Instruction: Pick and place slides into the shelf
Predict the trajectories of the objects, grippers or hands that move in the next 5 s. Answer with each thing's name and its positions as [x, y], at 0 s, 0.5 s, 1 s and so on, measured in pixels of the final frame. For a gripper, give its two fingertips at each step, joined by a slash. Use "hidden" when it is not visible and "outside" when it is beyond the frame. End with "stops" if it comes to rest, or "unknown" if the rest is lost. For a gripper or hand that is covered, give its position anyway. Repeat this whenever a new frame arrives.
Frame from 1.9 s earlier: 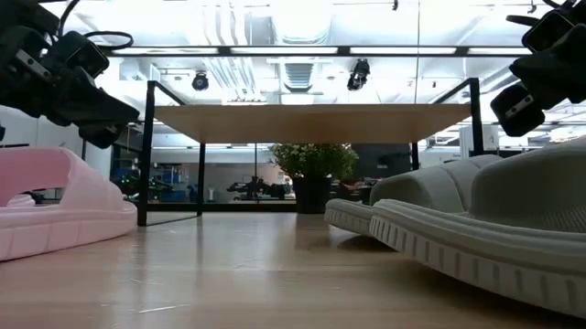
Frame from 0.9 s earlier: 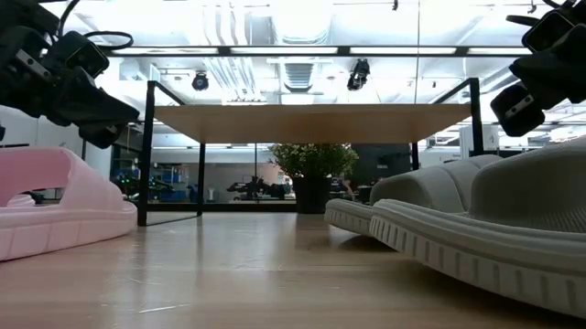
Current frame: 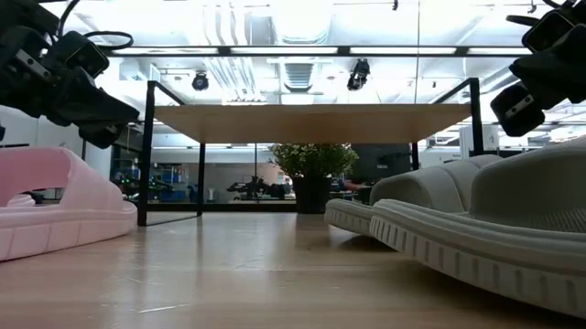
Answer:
robot's left gripper: [133, 124]/[133, 124] [133, 124]/[133, 124] [134, 124]/[134, 124] outside outside outside outside outside stops
robot's right gripper: [515, 69]/[515, 69] [515, 69]/[515, 69] [513, 66]/[513, 66] [474, 13]/[474, 14] outside outside outside outside/[516, 22] [503, 91]/[518, 125] [491, 152]/[511, 177] [473, 163]/[494, 187]

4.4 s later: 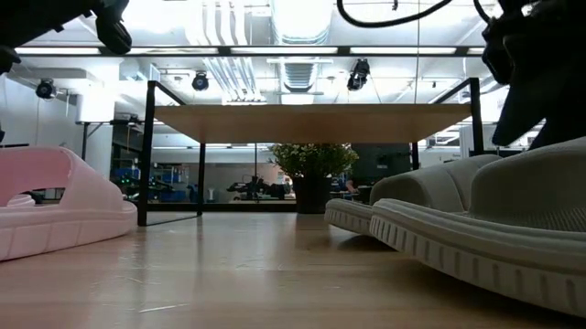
gray slide sandal: [441, 199] [441, 199] [437, 191] [429, 179] [421, 157] [414, 98] [406, 40] [388, 8] [355, 13] [337, 16] [330, 20]
robot's right gripper: [499, 148]/[519, 175] [474, 162]/[495, 186] [467, 163]/[489, 188] [470, 182]/[472, 183] [445, 92]/[445, 93] outside outside outside outside outside outside

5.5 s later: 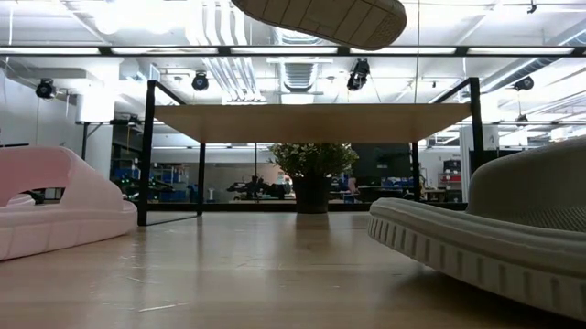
gray slide sandal: [326, 19] [326, 18] [329, 16] [314, 19] [294, 24] [278, 29] [267, 33] [255, 38] [247, 53] [239, 66] [232, 76]
robot's left gripper: outside outside outside outside outside outside outside outside [239, 16]/[239, 16] [231, 37]/[231, 37] [225, 56]/[225, 56]

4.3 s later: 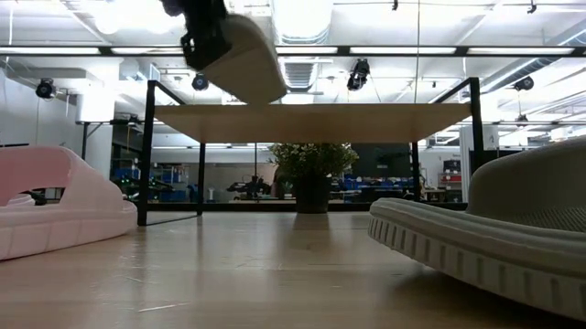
gray slide sandal: [242, 62] [235, 72] [228, 82] [222, 90] [221, 92] stops
robot's left gripper: [234, 29]/[234, 29] [228, 48]/[228, 48] [221, 65]/[221, 65] [217, 72]/[217, 74] [216, 61]/[220, 77] [218, 46]/[223, 65] outside outside outside outside outside

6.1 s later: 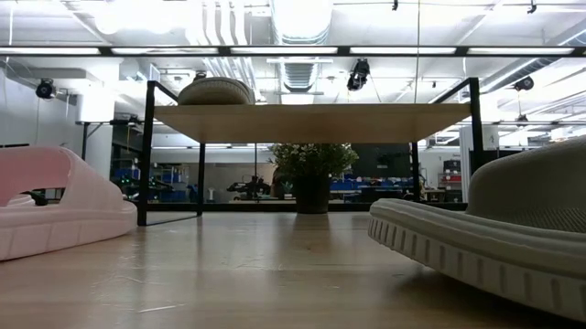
gray slide sandal: [503, 232] [503, 232] [503, 232] [503, 232] [503, 235] [489, 178] [453, 24] hidden hidden [383, 4] [352, 6]

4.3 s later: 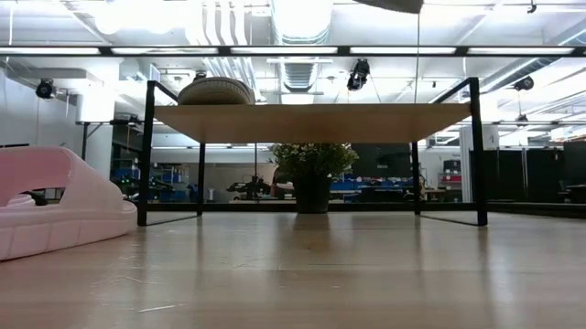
gray slide sandal: [394, 4] [366, 4] [330, 10] [315, 16] [322, 16] [321, 16] [320, 16] [323, 16] [325, 16] [323, 16] [320, 16]

